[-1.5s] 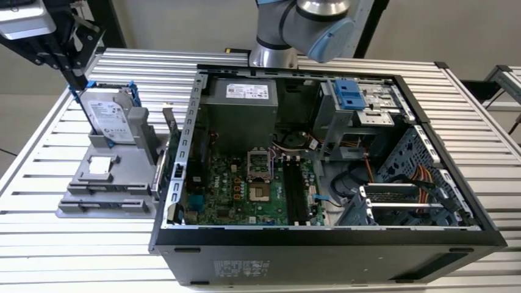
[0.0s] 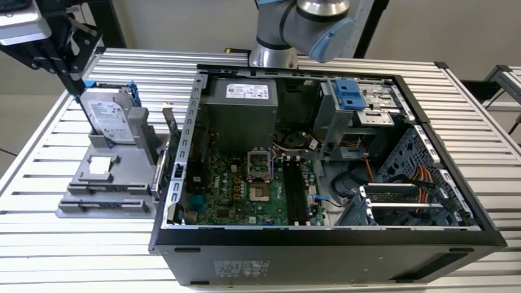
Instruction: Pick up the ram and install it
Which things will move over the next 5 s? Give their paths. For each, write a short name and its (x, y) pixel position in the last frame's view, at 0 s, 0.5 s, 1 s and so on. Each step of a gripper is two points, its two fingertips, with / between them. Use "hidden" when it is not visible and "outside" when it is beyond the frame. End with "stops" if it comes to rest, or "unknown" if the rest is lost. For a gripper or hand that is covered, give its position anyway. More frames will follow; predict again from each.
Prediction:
gripper: (79, 90)/(79, 90) (77, 92)/(77, 92) (76, 94)/(76, 94) (76, 96)/(76, 96) (74, 98)/(74, 98) (74, 100)/(74, 100) (72, 102)/(72, 102) (71, 104)/(71, 104) (69, 107)/(69, 107) (68, 110)/(68, 110) (66, 112)/(66, 112)

